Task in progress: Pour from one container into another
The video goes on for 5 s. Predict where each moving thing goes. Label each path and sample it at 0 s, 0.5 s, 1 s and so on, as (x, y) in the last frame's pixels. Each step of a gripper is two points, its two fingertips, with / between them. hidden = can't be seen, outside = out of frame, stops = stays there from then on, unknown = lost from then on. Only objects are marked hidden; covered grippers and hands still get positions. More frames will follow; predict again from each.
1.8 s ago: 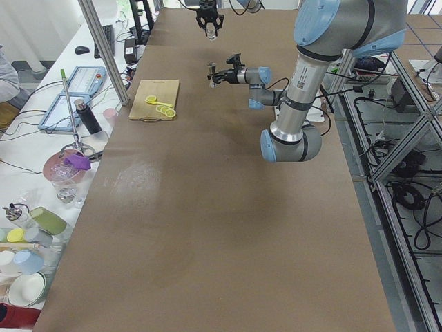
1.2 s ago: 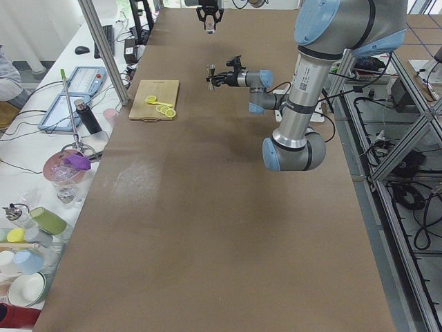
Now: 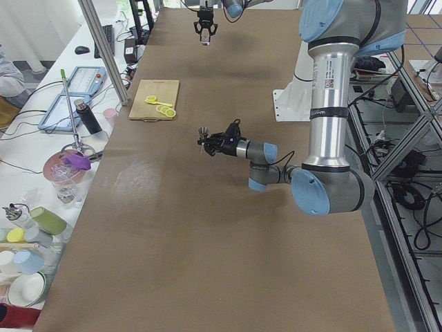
steel jigger: (203, 139) (201, 158) (201, 172) (199, 177) (200, 182) (200, 187) (201, 193) stops
small clear glass cup: (205, 39) (203, 46) (202, 51) (202, 54) (202, 56) (201, 58) (200, 60) stops
robot's left gripper: (198, 142)/(200, 139) (194, 166)/(196, 163) (196, 177)/(197, 174) (194, 180)/(194, 176) (195, 189)/(195, 185) (195, 195)/(195, 192) (196, 198)/(196, 194) (198, 197)/(198, 193) (199, 199)/(198, 191) (202, 203)/(201, 185) (212, 199)/(212, 181)
robot's right gripper: (209, 45)/(201, 44) (206, 53)/(199, 53) (205, 59)/(198, 58) (206, 60)/(199, 60) (204, 63)/(197, 63) (204, 64)/(197, 64) (204, 65)/(197, 65) (205, 66)/(198, 66) (207, 65)/(195, 64) (207, 64)/(194, 64) (202, 61)/(189, 60)

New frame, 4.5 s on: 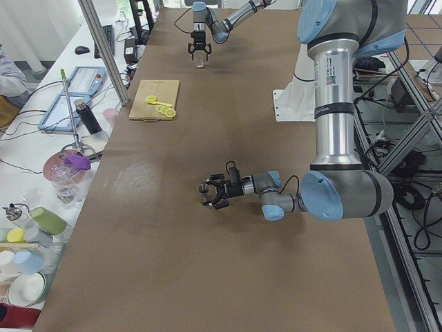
robot's left gripper: (203, 203)/(201, 185) (213, 198)/(213, 180) (227, 180)/(229, 162) (236, 160)/(238, 143) (236, 151)/(239, 138) (231, 148)/(235, 135) (223, 143)/(229, 131) (210, 144)/(218, 130) (198, 156)/(208, 140) (201, 186)/(208, 166) (206, 206)/(207, 185)
robot's right gripper: (207, 64)/(194, 63) (202, 60)/(188, 59) (184, 47)/(172, 42) (177, 29)/(169, 23) (183, 24)/(179, 16) (194, 20)/(190, 14) (208, 15)/(206, 9) (217, 12)/(216, 6) stops

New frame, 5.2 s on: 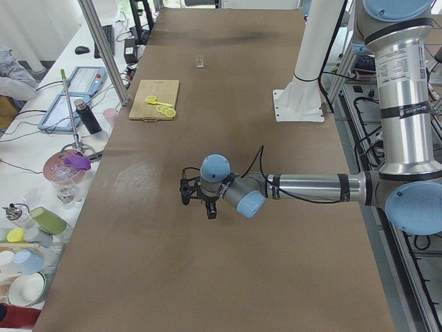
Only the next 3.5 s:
robot's left gripper: (209, 214)/(207, 192) (207, 237)/(208, 213) (206, 254)/(212, 229) (211, 263)/(217, 237) (223, 271)/(227, 243) (233, 280)/(235, 252) (239, 285)/(241, 257) (237, 285)/(238, 256)

